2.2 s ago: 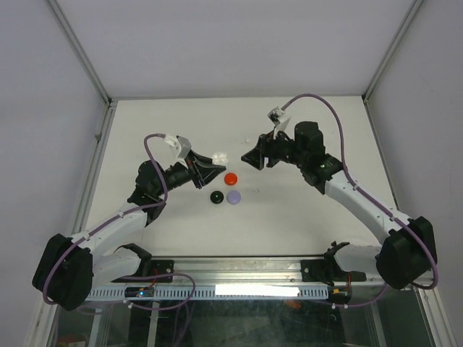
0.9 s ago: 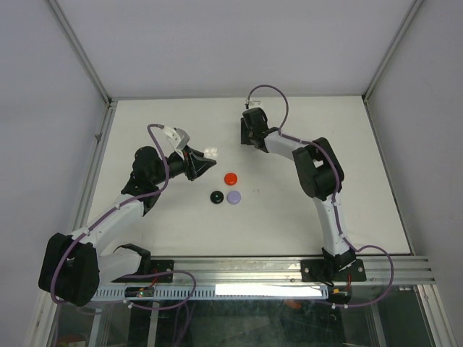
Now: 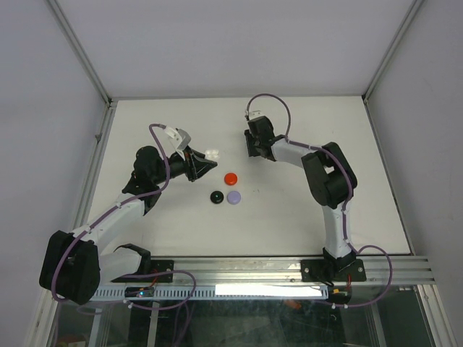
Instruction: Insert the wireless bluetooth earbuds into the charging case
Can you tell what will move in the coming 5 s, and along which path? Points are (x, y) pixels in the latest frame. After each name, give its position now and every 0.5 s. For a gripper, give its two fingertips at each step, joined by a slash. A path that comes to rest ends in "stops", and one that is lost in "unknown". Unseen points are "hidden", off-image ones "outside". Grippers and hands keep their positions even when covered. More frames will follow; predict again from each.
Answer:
first white earbud: hidden (251, 142) hidden hidden hidden hidden (270, 192) (271, 192) (271, 192) hidden hidden
robot's right gripper: (251, 150)/(256, 149) (253, 144)/(262, 139) (245, 143)/(251, 138) (249, 142)/(251, 140) (259, 162)/(261, 161) (268, 187)/(271, 186) (267, 191)/(272, 189) (267, 191)/(272, 188) (268, 190)/(270, 189) (263, 179)/(266, 178) (246, 148)/(249, 148)

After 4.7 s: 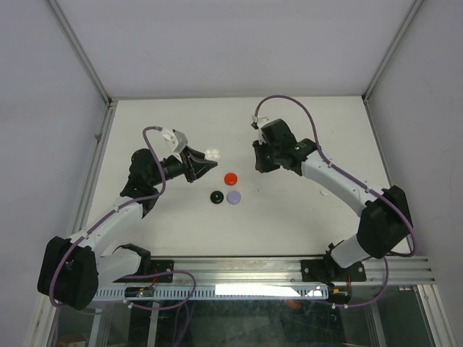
white charging case: (212, 155) (209, 157) (207, 159) (205, 160) (204, 160) (204, 160) (204, 159) (204, 159) (204, 157) stops
first white earbud: hidden hidden (215, 154) (206, 158) (204, 160) (203, 161) (203, 161) (203, 161) (203, 159) stops
robot's right gripper: (257, 167)/(260, 166) (237, 140)/(239, 139) (215, 151)/(217, 149) (207, 155)/(209, 154) (205, 159)/(206, 157) (204, 160)/(206, 159) (204, 158)/(209, 156) (211, 161)/(220, 156) (243, 162)/(258, 158) (285, 180)/(304, 182) (311, 176)/(329, 184)

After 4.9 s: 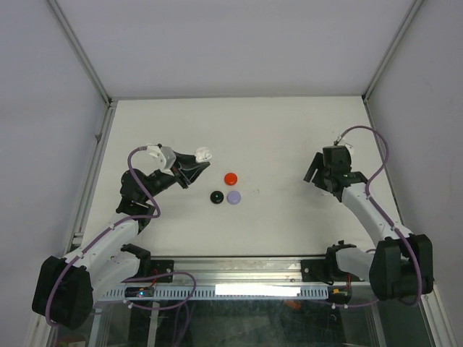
second white earbud: (323, 192) (323, 192) (323, 192) hidden hidden (323, 192) (321, 192) (316, 194) (312, 196) (308, 197) (307, 197)
robot's right gripper: (309, 177)/(327, 185) (314, 178)/(331, 188) (311, 182)/(328, 191) (311, 190)/(327, 199) (316, 189)/(329, 195) (318, 188)/(327, 192) (317, 189)/(324, 192) (316, 191)/(320, 192) (306, 190)/(314, 193) (302, 195)/(311, 199) (306, 196)/(315, 199)

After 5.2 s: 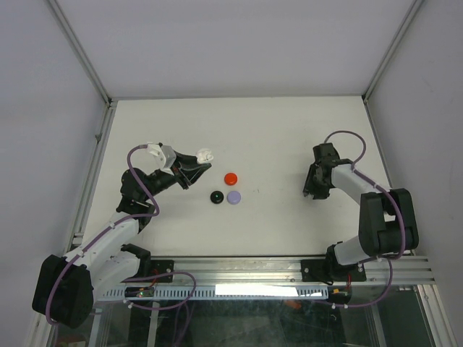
second white earbud: (307, 197) (309, 196) (300, 192) (273, 160) (238, 155) (218, 154) (207, 157) (203, 159) (203, 160) stops
robot's right gripper: (306, 195)/(314, 197) (307, 194)/(312, 195) (300, 189)/(304, 190) (271, 154)/(274, 154) (236, 148)/(239, 147) (217, 151)/(219, 148) (206, 155)/(208, 152) (203, 156)/(205, 154) (204, 158)/(206, 156) stops

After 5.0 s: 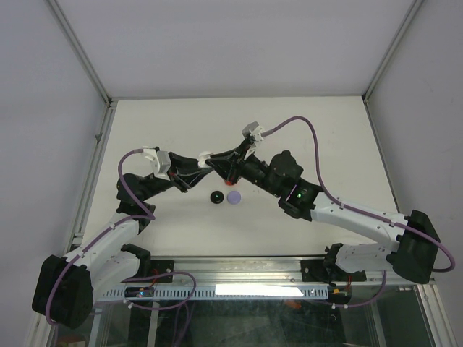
robot's right gripper: (207, 159)/(209, 157) (207, 161)/(209, 159) (207, 160)/(210, 158) (205, 159)/(208, 158) (206, 160)/(210, 158) (207, 163)/(211, 161) (206, 167)/(215, 162) (205, 166)/(213, 160) (204, 170)/(212, 164) (201, 175)/(208, 169) (193, 171)/(200, 165)

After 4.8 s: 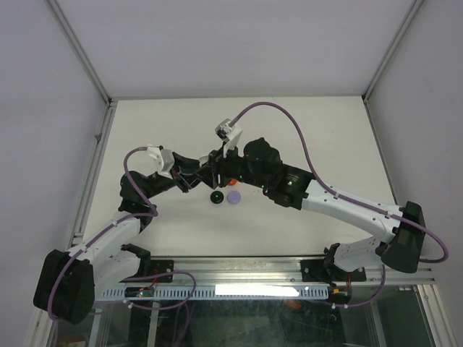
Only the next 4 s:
white charging case: (206, 162) (208, 165) (210, 169) (211, 170) (213, 164) (215, 189) (217, 202) (220, 200) (223, 198)
robot's left gripper: (211, 164)/(213, 168) (212, 164)/(214, 169) (217, 171)/(218, 176) (217, 172)/(218, 177) (219, 167)/(220, 171) (216, 191)/(219, 191) (216, 215)/(219, 213) (222, 200)/(234, 192) (194, 201)/(214, 191)
robot's right gripper: (194, 173)/(201, 166) (198, 171)/(207, 161) (209, 163)/(219, 151) (205, 178)/(211, 166) (217, 174)/(227, 160) (252, 171)/(269, 163) (264, 173)/(282, 165) (270, 172)/(288, 165) (284, 171)/(310, 166)

